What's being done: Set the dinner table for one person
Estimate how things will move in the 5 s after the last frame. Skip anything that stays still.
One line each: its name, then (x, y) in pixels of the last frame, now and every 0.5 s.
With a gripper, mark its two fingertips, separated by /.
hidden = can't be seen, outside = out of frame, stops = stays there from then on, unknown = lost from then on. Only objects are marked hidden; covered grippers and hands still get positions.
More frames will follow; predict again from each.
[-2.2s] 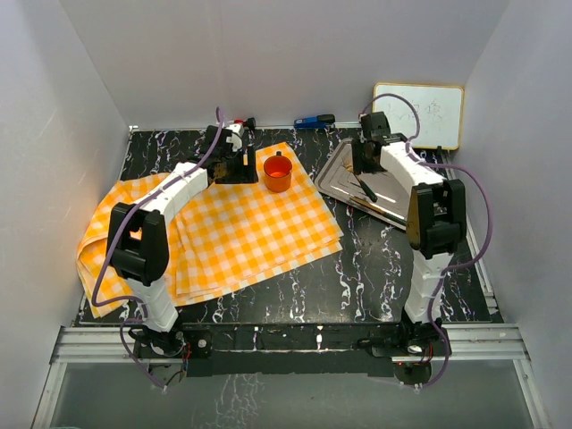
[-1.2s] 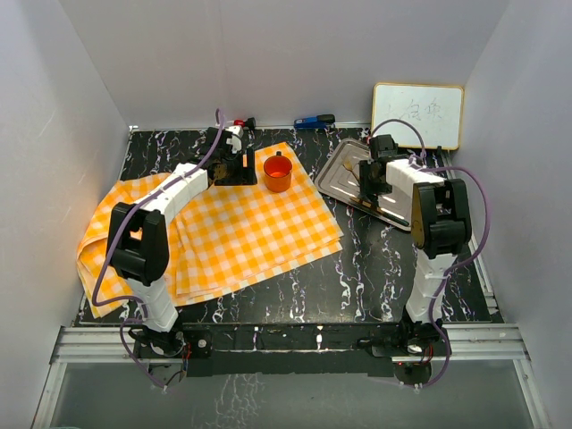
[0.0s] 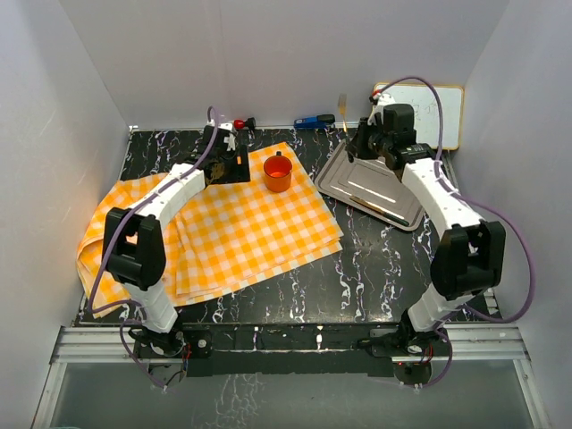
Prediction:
gold fork with dark handle: (346, 128) (256, 184) (205, 233) (176, 250) (165, 249) (163, 259) stops
robot's left gripper: (226, 179)/(248, 177) (185, 161)/(209, 153) (161, 163)/(186, 151) (164, 163)/(189, 151) (161, 164)/(186, 152) (160, 165)/(186, 153) (165, 164)/(191, 154) (175, 170)/(200, 161) (163, 184)/(184, 170) (172, 182)/(192, 167) (172, 182)/(192, 168)
robot's right gripper: (347, 148)/(350, 148) (262, 196)/(265, 195) (214, 252)/(216, 251) (187, 261)/(189, 260) (176, 259)/(178, 258) (175, 255)/(181, 251) (229, 171)/(245, 163) (325, 188)/(344, 184) (376, 198)/(397, 200) (393, 219)/(414, 220) (396, 222)/(416, 221)

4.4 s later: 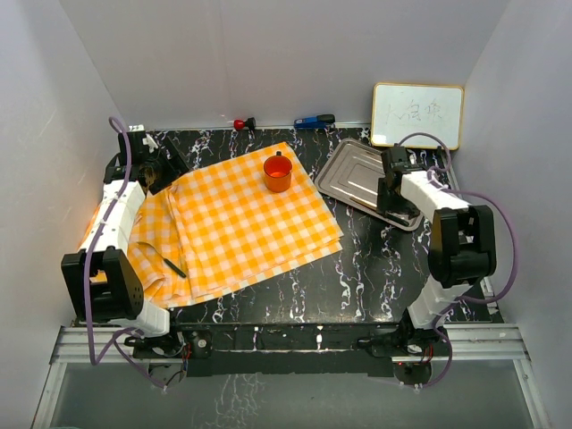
robot's right gripper: (388, 216)/(410, 217) (396, 222)/(417, 222) (397, 217)/(415, 216) (393, 209)/(410, 208) (387, 198)/(404, 197) (387, 203)/(404, 202) (386, 200)/(400, 200) (382, 189)/(393, 189) (384, 206)/(397, 206) (384, 213)/(397, 214) (382, 210)/(392, 211)

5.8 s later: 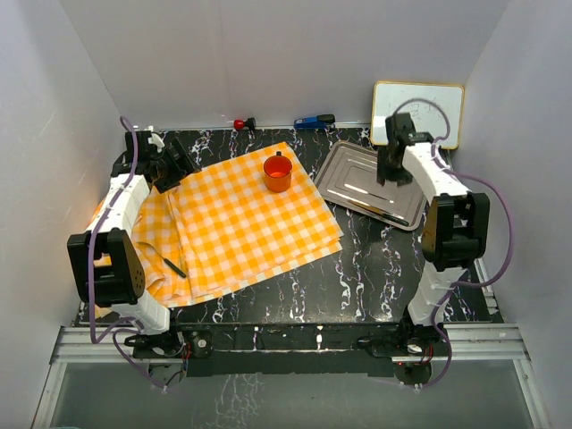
gold knife with dark handle: (379, 212) (379, 212) (379, 212) (379, 212) hidden hidden hidden hidden (366, 199) (367, 197) (370, 194)
silver metal tray: (375, 185) (375, 185) (375, 185) (375, 185) (375, 185) (372, 182) (367, 176) stops
robot's left gripper: (180, 181)/(200, 168) (188, 185)/(207, 172) (188, 185)/(207, 172) (187, 187)/(207, 174) (187, 188)/(207, 175) (187, 188)/(206, 175) (184, 190)/(205, 177) (183, 191)/(204, 178) (185, 190)/(206, 177) stops
robot's right gripper: (383, 184)/(397, 184) (381, 199)/(393, 195) (353, 231)/(365, 224) (368, 218)/(380, 210) (373, 222)/(385, 214) (370, 212)/(377, 209) (355, 197)/(357, 197) (343, 184)/(350, 182) (378, 181)/(386, 178) (377, 207)/(385, 205) (378, 206)/(385, 205)

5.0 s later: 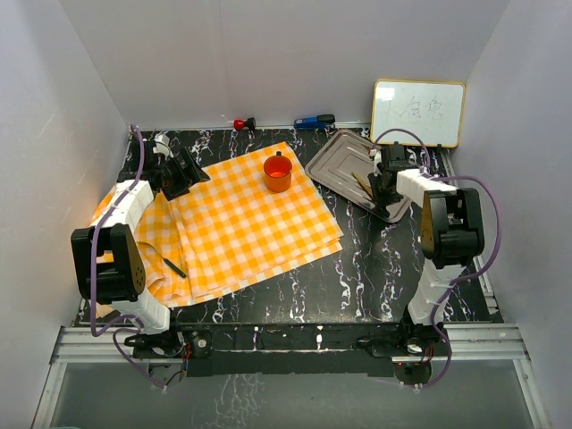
gold knife with dark handle: (370, 194) (372, 189) (366, 187) (346, 178) (304, 186) (285, 207) (278, 221) stops
robot's left gripper: (189, 189)/(209, 177) (189, 190)/(209, 177) (190, 190)/(209, 177) (190, 190)/(209, 177) (190, 190)/(209, 177) (190, 190)/(210, 177) (191, 190)/(210, 177) (192, 192)/(212, 179) (234, 146)/(252, 140) (301, 141)/(315, 139) (295, 154)/(313, 157)
robot's right gripper: (378, 205)/(385, 204) (375, 199)/(380, 198) (370, 194)/(375, 194) (352, 180)/(357, 180) (304, 199)/(308, 198) (286, 216)/(290, 215) (285, 230)/(288, 229) (285, 225)/(296, 222) (314, 159)/(327, 157) (364, 159)/(379, 162) (381, 183)/(393, 187)

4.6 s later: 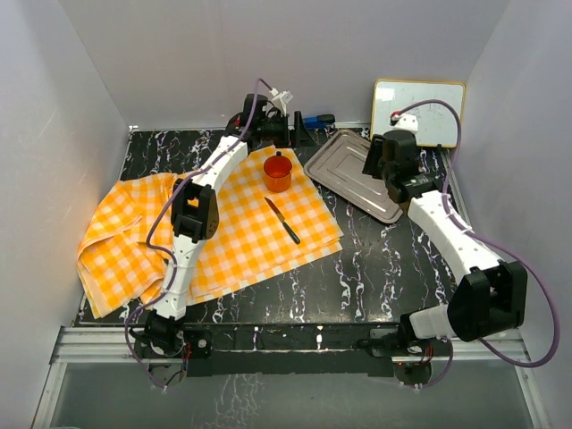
gold knife with dark handle: (282, 221) (281, 224) (276, 232) (276, 233) (276, 233) (276, 233) (276, 233) (276, 233) (276, 233) (275, 234) (273, 239)
orange-red mug: (278, 173) (277, 176) (276, 183) (276, 184) (276, 185) (276, 185) (276, 185) (276, 185) (276, 185) (276, 186) (276, 192)
robot's left gripper: (301, 145)/(316, 144) (297, 157)/(315, 161) (294, 165)/(313, 168) (288, 165)/(309, 168) (291, 154)/(310, 157) (288, 165)/(308, 167) (287, 169)/(307, 171) (285, 169)/(305, 170) (302, 141)/(322, 144) (295, 161)/(315, 162) (286, 168)/(308, 169)
robot's right gripper: (369, 160)/(383, 163) (389, 190)/(401, 195) (407, 203)/(418, 210) (399, 219)/(407, 226) (404, 214)/(411, 221) (397, 204)/(400, 208) (394, 204)/(395, 206) (403, 163)/(405, 165) (400, 181)/(405, 185) (383, 189)/(385, 191) (355, 185)/(357, 186)

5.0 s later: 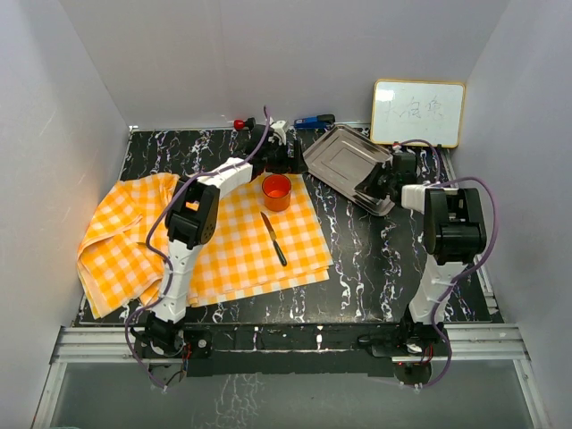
silver metal tray: (358, 171) (358, 171) (358, 170) (353, 184) (352, 194) (352, 196) (352, 196) (354, 196) (356, 196) (355, 194) (354, 191)
robot's left gripper: (288, 168)/(309, 169) (275, 148)/(299, 151) (266, 163)/(290, 167) (262, 148)/(288, 152) (282, 149)/(304, 155) (313, 161)/(324, 166) (293, 155)/(307, 159) (306, 166)/(318, 170) (308, 167)/(321, 173) (305, 169)/(306, 169) (301, 168)/(303, 169)
robot's right gripper: (356, 187)/(357, 188) (351, 166)/(353, 167) (350, 172)/(351, 172) (344, 192)/(345, 192) (343, 206)/(345, 206) (353, 202)/(358, 203) (374, 193)/(379, 194) (403, 219)/(408, 222) (382, 233)/(385, 236) (381, 230)/(384, 233) (382, 226)/(384, 228)

